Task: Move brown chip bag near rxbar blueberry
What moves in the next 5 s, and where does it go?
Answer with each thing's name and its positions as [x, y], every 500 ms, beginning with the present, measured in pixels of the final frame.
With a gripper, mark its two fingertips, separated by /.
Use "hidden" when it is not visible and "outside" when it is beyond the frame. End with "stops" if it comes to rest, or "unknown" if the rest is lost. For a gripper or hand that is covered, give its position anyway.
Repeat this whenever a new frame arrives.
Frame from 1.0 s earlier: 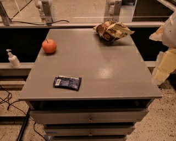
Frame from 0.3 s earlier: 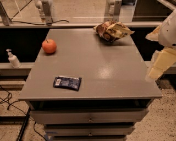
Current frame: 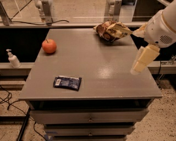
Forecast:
brown chip bag: [113, 31] [113, 31] [113, 31] [113, 31] [113, 31] [113, 31] [113, 31] [116, 33] [116, 35] [112, 37] [109, 37]
robot gripper: [133, 33]/[133, 73] [125, 23]/[123, 60] [124, 15]/[120, 52] [123, 13]/[119, 49] [121, 10]/[116, 44] [115, 14]/[111, 42] [111, 22]/[108, 38] [112, 26]/[112, 36] [108, 27]/[111, 32] [103, 27]/[106, 31] [100, 27]/[103, 31]

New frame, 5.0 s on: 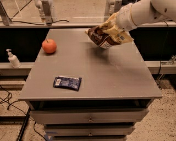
brown chip bag: [109, 37] [99, 39] [88, 48] [89, 54] [93, 58] [96, 61] [96, 65] [96, 67] [95, 68] [95, 66] [95, 64]
robot gripper: [100, 27]/[103, 31] [89, 29]/[93, 34] [77, 39]/[81, 44] [78, 49]/[82, 53] [85, 56]/[89, 60] [90, 63]/[94, 67] [91, 68]/[95, 73] [91, 73]/[95, 78] [90, 74]/[93, 80] [91, 68]/[93, 89] [98, 51]/[100, 85]

